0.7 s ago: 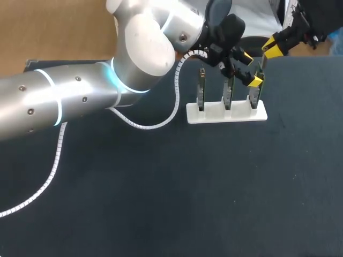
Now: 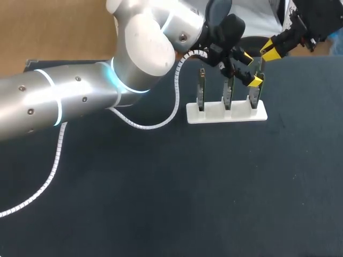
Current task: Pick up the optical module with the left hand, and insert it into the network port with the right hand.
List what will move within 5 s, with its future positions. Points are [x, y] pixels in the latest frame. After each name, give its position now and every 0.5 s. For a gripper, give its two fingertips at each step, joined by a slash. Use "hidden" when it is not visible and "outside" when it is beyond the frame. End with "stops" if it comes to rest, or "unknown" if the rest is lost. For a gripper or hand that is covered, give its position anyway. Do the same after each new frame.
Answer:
robot's right gripper: [263, 57]/[262, 54] [263, 59]/[262, 56] [264, 57]/[263, 54] [263, 58]/[262, 55] [264, 57]/[262, 54] [263, 58]/[262, 55] [265, 56]/[263, 53] [265, 58]/[263, 54] [264, 59]/[263, 56] [264, 61]/[262, 57] [269, 59]/[262, 40]

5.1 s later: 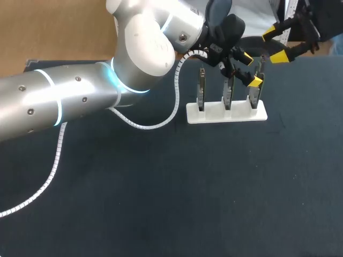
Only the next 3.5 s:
small metal optical module: [262, 64] [262, 64] [262, 64] [260, 68] [258, 72] stops
robot's left gripper: [250, 63]/[258, 82] [250, 63]/[258, 82] [250, 63]/[258, 82] [250, 63]/[258, 82] [250, 63]/[258, 82] [250, 63]/[258, 82] [250, 63]/[258, 82] [250, 54]/[257, 75]
robot's right gripper: [270, 59]/[263, 39] [265, 52]/[263, 46] [263, 52]/[263, 52] [261, 59]/[261, 59] [260, 65]/[260, 65] [260, 67]/[260, 67] [259, 65]/[259, 65] [263, 50]/[263, 50]

